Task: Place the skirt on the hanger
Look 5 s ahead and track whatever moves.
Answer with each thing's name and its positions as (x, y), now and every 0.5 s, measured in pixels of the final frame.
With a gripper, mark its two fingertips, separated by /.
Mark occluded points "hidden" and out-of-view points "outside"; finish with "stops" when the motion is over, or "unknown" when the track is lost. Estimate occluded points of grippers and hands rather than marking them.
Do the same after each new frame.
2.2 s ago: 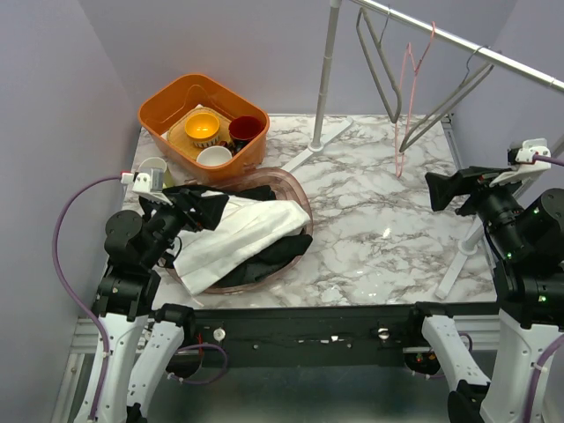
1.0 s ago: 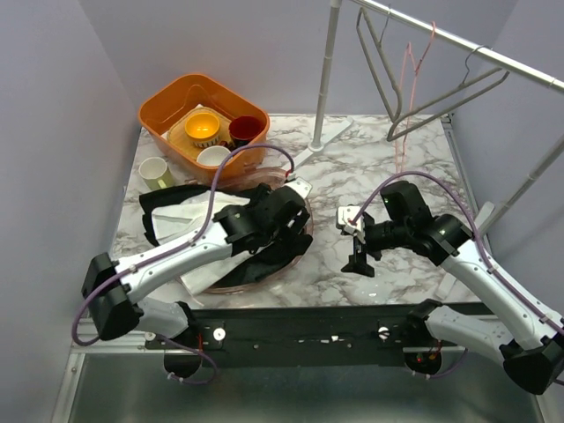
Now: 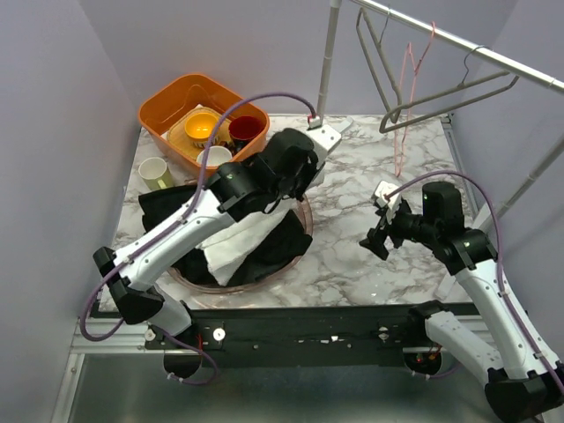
white skirt: (250, 224) (323, 201) (342, 216) (333, 234) (324, 252) (321, 259) (320, 259) (319, 259) (319, 259) (322, 254) (353, 250)
translucent pink tub: (234, 231) (234, 231) (234, 231) (234, 231) (234, 231) (234, 231) (226, 234) (207, 239) (197, 240) stops
black garment: (226, 234) (226, 234) (226, 234) (226, 234) (226, 234) (226, 234) (216, 236) (197, 239) (188, 239) stops
robot's left gripper: (308, 178)/(308, 178) (372, 123)/(372, 123) (359, 192)/(359, 192) (338, 237)/(338, 237) (316, 209)/(334, 222) (316, 173)/(330, 177) (313, 188)/(320, 190) (280, 200)/(287, 201) (275, 178)/(296, 182) (279, 193)/(300, 203) (277, 187)/(298, 200)
robot's right gripper: (360, 242)/(375, 214) (376, 220)/(401, 200) (389, 224)/(416, 204) (378, 244)/(396, 219) (368, 253)/(378, 225) (366, 247)/(378, 223) (365, 248)/(378, 224) (365, 248)/(378, 224) (367, 245)/(380, 220) (371, 230)/(371, 230) (394, 193)/(394, 193)

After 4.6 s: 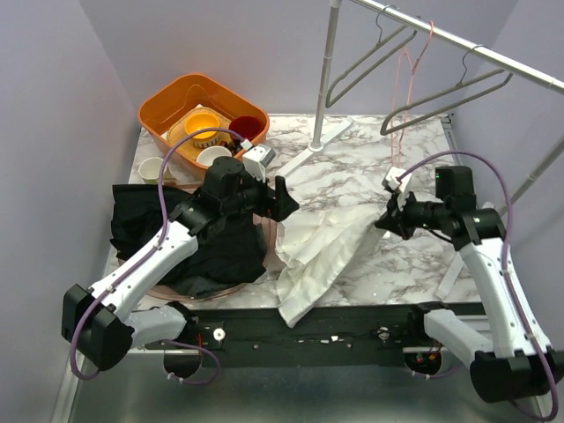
white skirt: (323, 253) (361, 249) (356, 265) (354, 264) (367, 263) (374, 262) (356, 260) (327, 257) stops
robot's left gripper: (277, 194)/(299, 204) (276, 187)/(298, 199) (273, 205)/(294, 216) (283, 199)/(302, 212) (326, 225)/(342, 245) (363, 226)/(377, 244) (338, 249)/(338, 249) (301, 244)/(304, 246) (294, 211)/(315, 226) (293, 211)/(313, 226) (290, 214)/(311, 229)
robot's right gripper: (376, 222)/(376, 222) (381, 201)/(381, 201) (338, 271)/(337, 250) (373, 240)/(387, 211) (385, 217)/(407, 196) (392, 211)/(417, 199) (394, 208)/(419, 197) (402, 197)/(428, 182) (432, 159)/(466, 148) (442, 101)/(469, 108) (445, 99)/(462, 104)

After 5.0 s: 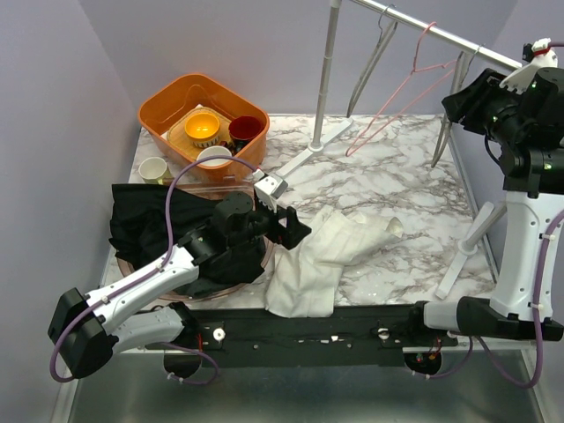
white skirt: (323, 258) (323, 258) (323, 258) (323, 258) (323, 258) (323, 258) (323, 258) (320, 262) (314, 267) (306, 249) (320, 217)
grey hanger: (450, 108) (446, 92) (466, 89) (458, 121) (444, 173) (426, 193) (408, 214) (397, 222) (388, 225) (398, 212) (408, 206)
robot's left gripper: (290, 214)/(311, 229) (289, 212)/(309, 228) (287, 211)/(308, 228) (285, 208)/(307, 225) (302, 200)/(323, 212) (321, 195)/(345, 200) (315, 204)/(337, 209) (321, 217)/(323, 218) (313, 226)/(313, 226) (320, 191)/(320, 191) (343, 170)/(343, 170)
robot's right gripper: (445, 99)/(462, 104) (453, 99)/(454, 99) (474, 99)/(474, 99) (466, 132)/(466, 132) (451, 191)/(451, 191) (426, 228)/(426, 228) (415, 225)/(415, 225) (410, 225)/(410, 225) (401, 227)/(401, 227) (411, 213)/(411, 213) (421, 212)/(421, 212)

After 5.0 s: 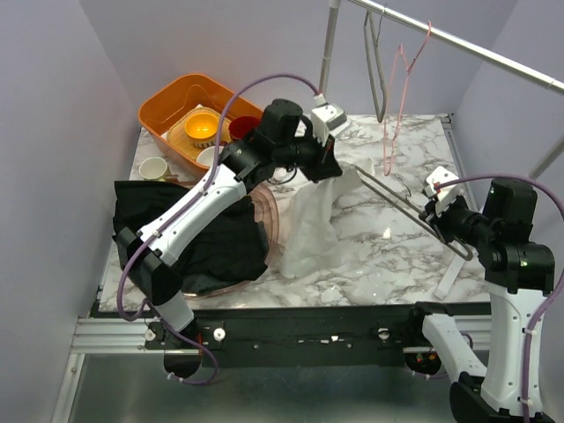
white skirt: (320, 217) (312, 244) stops
grey hanger: (408, 206) (400, 228) (399, 236) (391, 240) (394, 243) (393, 245) (388, 248) (384, 251) stops
robot's left gripper: (343, 170)/(343, 170) (304, 259)/(304, 259) (301, 247)/(315, 258) (312, 244)/(328, 262) (319, 243)/(332, 264) (321, 242)/(325, 249) (321, 241)/(325, 247) (315, 252)/(324, 267) (312, 251)/(323, 268) (321, 243)/(335, 263) (319, 234)/(330, 252)
robot's right gripper: (421, 212)/(421, 212) (412, 228)/(412, 228) (410, 237)/(410, 237) (413, 243)/(413, 243) (417, 246)/(417, 246) (416, 243)/(416, 243) (413, 247)/(413, 247) (412, 256)/(412, 256) (419, 261)/(419, 261) stops

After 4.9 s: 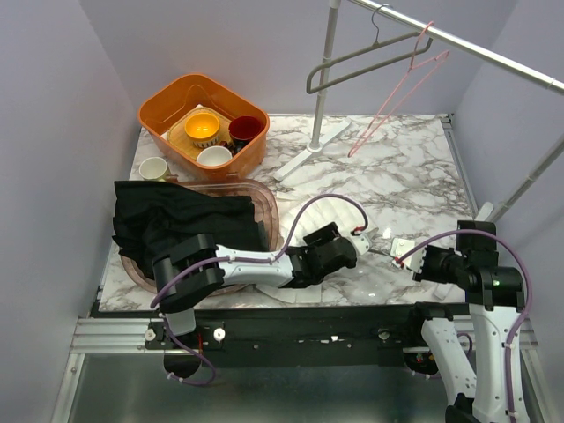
white skirt: (310, 246) (310, 246) (310, 244) (310, 244) (309, 244) (319, 242) (332, 240) (335, 238) (331, 237) (333, 248) (331, 251)
grey hanger: (384, 254) (385, 253) (385, 254) (384, 252) (383, 251) (380, 245) (376, 239) (371, 233) (363, 228) (355, 236) (351, 236)
robot's left gripper: (319, 234)/(331, 253) (319, 238)/(329, 257) (319, 240)/(323, 249) (324, 234)/(328, 239) (322, 236)/(325, 240) (331, 222)/(331, 222) (378, 202)/(378, 202) (353, 197)/(368, 204) (300, 173)/(314, 201) (321, 209)/(320, 237) (329, 240)/(329, 242)
robot's right gripper: (418, 260)/(418, 260) (417, 259)/(417, 259) (415, 260)/(415, 260) (410, 259)/(410, 259) (409, 254)/(409, 254) (403, 254)/(403, 254) (392, 242)/(392, 242) (378, 235)/(378, 235) (373, 225)/(373, 225) (366, 236)/(366, 236) (363, 237)/(363, 237)

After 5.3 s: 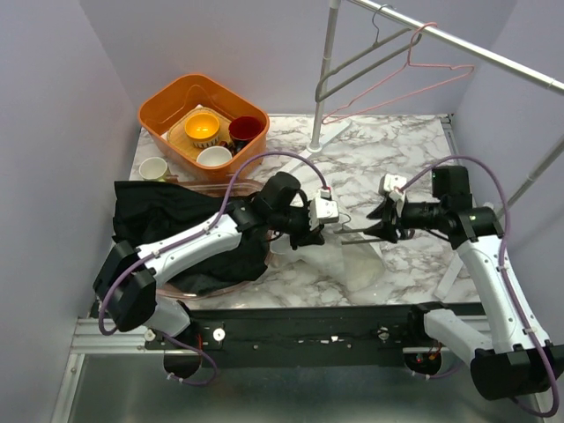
white skirt: (330, 253) (319, 245) (319, 240) (320, 236) (322, 229) (323, 223) (320, 233) (317, 241) (315, 240) (313, 236) (310, 237)
grey hanger: (348, 235) (327, 215) (324, 206) (326, 209) (329, 205) (334, 196) (335, 198) (334, 199) (332, 196) (330, 192) (331, 203)
robot's left gripper: (325, 241)/(325, 241) (307, 235)/(307, 235) (311, 222)/(311, 222) (307, 229)/(307, 229) (310, 222)/(310, 222) (314, 215)/(314, 215) (324, 216)/(324, 216) (318, 217)/(318, 217) (318, 211)/(318, 211) (314, 212)/(314, 212) (311, 220)/(311, 220)
robot's right gripper: (364, 232)/(367, 216) (379, 225)/(394, 204) (364, 227)/(371, 219) (378, 202)/(378, 202) (387, 191)/(387, 191) (397, 172)/(398, 172) (386, 179)/(386, 179) (381, 192)/(395, 185) (372, 224)/(383, 219) (391, 198)/(391, 198) (398, 182)/(398, 182)

